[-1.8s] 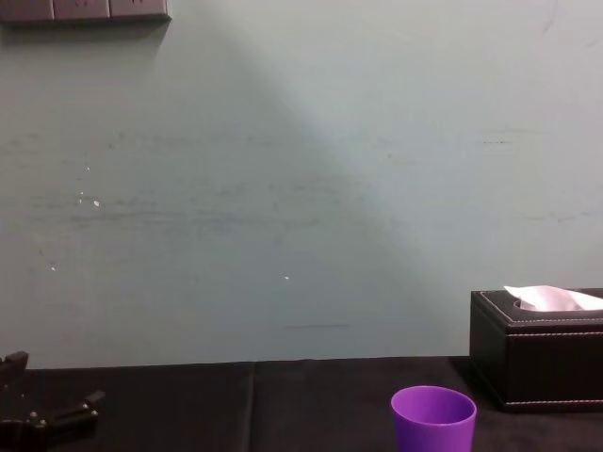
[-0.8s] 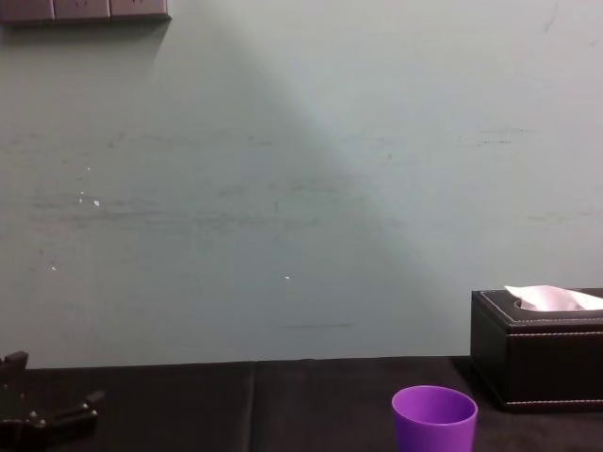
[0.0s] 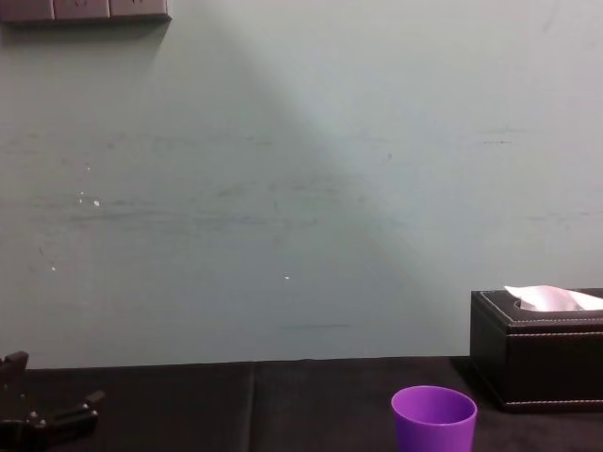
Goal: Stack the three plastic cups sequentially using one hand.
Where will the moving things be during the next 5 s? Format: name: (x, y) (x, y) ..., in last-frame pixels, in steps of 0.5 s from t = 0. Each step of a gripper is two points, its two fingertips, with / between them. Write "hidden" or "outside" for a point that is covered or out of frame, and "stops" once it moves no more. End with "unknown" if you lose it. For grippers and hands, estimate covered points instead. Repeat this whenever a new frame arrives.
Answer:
lime green plastic cup: hidden (599, 450) (578, 386) (509, 333) (453, 335) (429, 350) (433, 369) (434, 373) (434, 394) (434, 430) (434, 430)
right gripper: outside (567, 450)/(601, 438) (542, 382)/(594, 366) (469, 324)/(531, 308) (414, 326)/(475, 310) (391, 344)/(450, 326) (396, 366)/(452, 347) (397, 369)/(453, 348) (393, 370)/(454, 344) (394, 367)/(454, 339) (408, 347)/(468, 323)

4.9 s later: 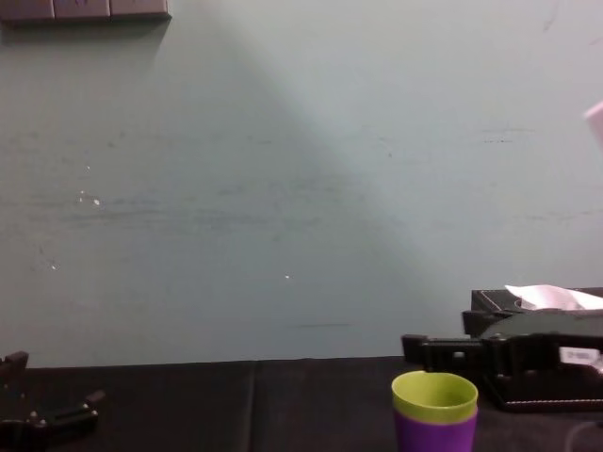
blue plastic cup: hidden hidden hidden hidden hidden hidden hidden hidden (423, 450) (504, 405) (519, 321)
right gripper: (408, 347)/(468, 323) outside outside outside outside outside outside outside outside (469, 411)/(554, 369) (482, 316)/(560, 284)

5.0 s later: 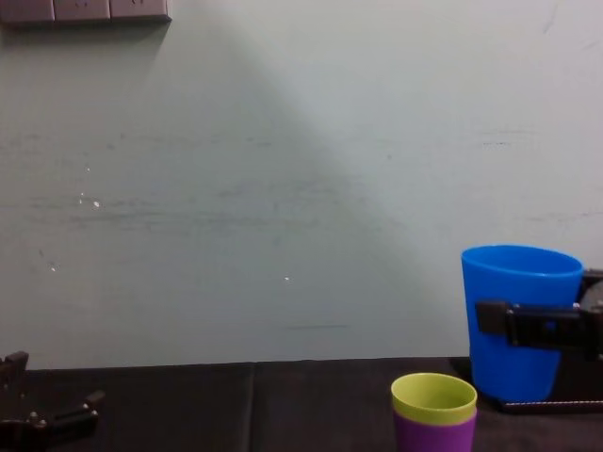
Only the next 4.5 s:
blue plastic cup: (519, 321) (481, 311) (456, 319) (443, 338) (437, 360) (436, 385) (435, 410) (434, 420) stops
right gripper: (482, 316)/(560, 284) (445, 307)/(514, 279) (423, 317)/(487, 290) (412, 337)/(474, 309) (407, 347)/(468, 317) (404, 352)/(467, 320) (402, 357)/(465, 323) (405, 353)/(468, 318) (489, 323)/(563, 289) (555, 350)/(601, 315)

